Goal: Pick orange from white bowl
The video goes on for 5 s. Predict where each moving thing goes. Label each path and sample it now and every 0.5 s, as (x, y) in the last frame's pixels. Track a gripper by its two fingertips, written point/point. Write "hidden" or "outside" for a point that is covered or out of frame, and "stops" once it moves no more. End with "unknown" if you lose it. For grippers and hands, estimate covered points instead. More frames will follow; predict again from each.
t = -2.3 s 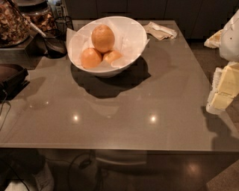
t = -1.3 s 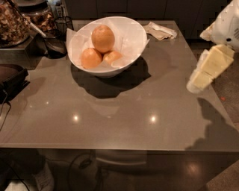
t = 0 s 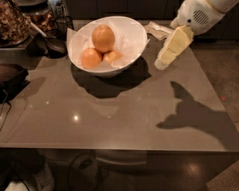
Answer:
robot gripper: (159, 67)/(171, 26) (138, 67)/(147, 27) (131, 67)/(139, 27) (128, 63)/(137, 24) (121, 53)/(130, 18) (115, 50)/(125, 19) (113, 49)/(122, 20) (112, 48)/(122, 20) (111, 46)/(120, 20) (109, 45)/(118, 20) (108, 45)/(117, 22)

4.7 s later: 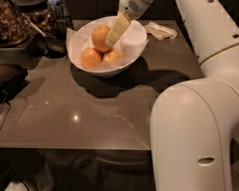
orange: (103, 38) (103, 38) (103, 38) (103, 38) (103, 38) (103, 38) (103, 38) (102, 36) (100, 32) (102, 27) (100, 27)
robot gripper: (109, 44)/(117, 21) (107, 45)/(115, 22) (105, 46)/(112, 24) (102, 47)/(109, 25) (101, 47)/(107, 27) (100, 48)/(106, 29) (100, 48)/(105, 32) (99, 47)/(104, 30) (97, 43)/(102, 26) (99, 39)/(104, 21) (97, 40)/(102, 22)

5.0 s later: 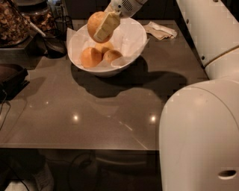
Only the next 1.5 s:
orange: (100, 27) (103, 30) (106, 32) (103, 34)
robot gripper: (97, 40)/(102, 22) (99, 43)/(104, 24) (101, 46)/(106, 25) (96, 48)/(103, 26)

